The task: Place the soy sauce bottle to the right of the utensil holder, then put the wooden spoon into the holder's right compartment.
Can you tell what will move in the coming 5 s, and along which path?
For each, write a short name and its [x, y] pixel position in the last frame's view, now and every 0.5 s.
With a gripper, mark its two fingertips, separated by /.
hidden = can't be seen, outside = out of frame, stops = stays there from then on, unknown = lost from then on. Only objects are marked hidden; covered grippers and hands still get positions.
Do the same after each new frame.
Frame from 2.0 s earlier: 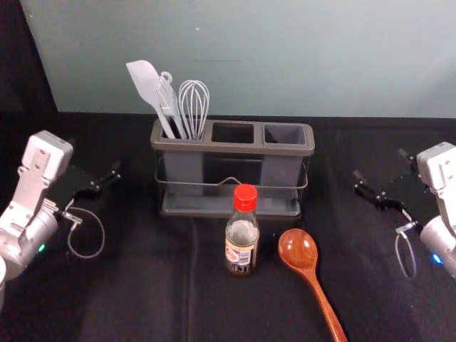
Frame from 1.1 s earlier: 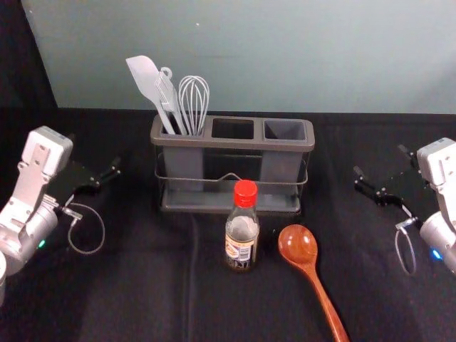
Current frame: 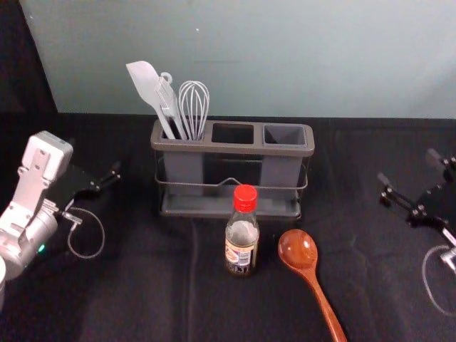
soy sauce bottle with red cap: [242, 232] [242, 232] [242, 232] [242, 232] [242, 232] [242, 232] [242, 232] [242, 231] [243, 231] [251, 225] [294, 215]
robot's right gripper: [379, 177]/[426, 153] [351, 226]/[387, 190] [299, 258]/[325, 214] [261, 246]/[285, 202] [238, 225]/[263, 185] [223, 218]/[248, 180] [220, 219]/[246, 180] [225, 210]/[240, 186] [228, 206]/[238, 190] [234, 195]/[246, 180] [298, 197]/[311, 183]

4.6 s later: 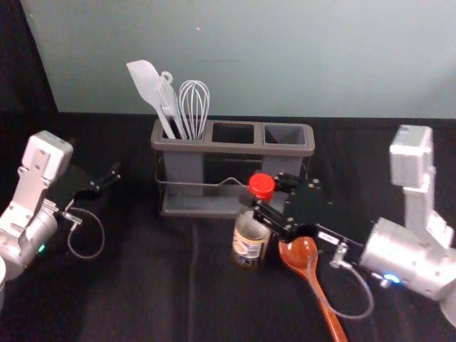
soy sauce bottle with red cap: [253, 224] [304, 212] [356, 201] [359, 182] [351, 170] [345, 170] [341, 171] stops
robot's right gripper: [241, 194]/[253, 179] [317, 197]/[331, 183] [363, 173]/[378, 162] [358, 151]/[372, 142] [345, 140]/[359, 131] [341, 139]/[355, 131] [337, 140]/[351, 132] [332, 143]/[357, 129] [328, 146]/[363, 127] [334, 136]/[371, 114] [344, 123]/[385, 93]

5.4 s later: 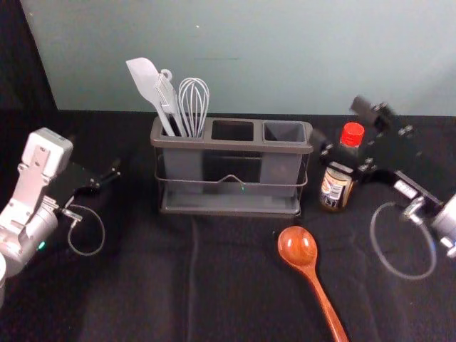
robot's right gripper: [313, 139]/[354, 106] [262, 196]/[302, 173] [267, 239]/[307, 224] [278, 248]/[317, 235] [273, 249]/[311, 235] [270, 247]/[308, 232] [267, 249]/[305, 232] [255, 260]/[289, 236] [253, 265]/[286, 236] [254, 264]/[286, 236] [256, 261]/[282, 238]

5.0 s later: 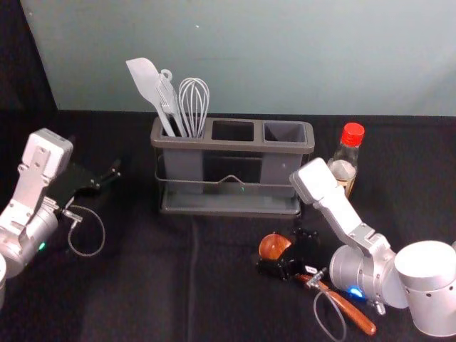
wooden spoon: [306, 276] [302, 264] [286, 197] [285, 130] [284, 67] [286, 42] [292, 46] [288, 61] [287, 82] [289, 105] [290, 122]
robot's right gripper: [256, 261]/[282, 238] [254, 246]/[281, 223] [251, 181]/[283, 153] [258, 119]/[295, 86] [257, 35]/[297, 5] [267, 10]/outside [272, 14]/outside [264, 27]/[299, 11] [267, 54]/[301, 39] [269, 74]/[302, 60] [271, 90]/[303, 75]

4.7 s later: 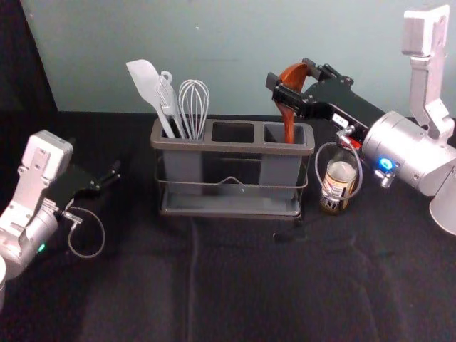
wooden spoon: [289, 114] [291, 127] [291, 136] [289, 141] [283, 136] [274, 127] stops
robot's right gripper: [269, 81]/[301, 66] [273, 97]/[304, 82] [275, 113]/[305, 97] [272, 121]/[302, 104] [268, 130]/[304, 110] [268, 124]/[305, 103] [279, 104]/[322, 81] [332, 121]/[387, 102] [372, 167]/[429, 156] [365, 200]/[414, 195] [349, 207]/[396, 200]

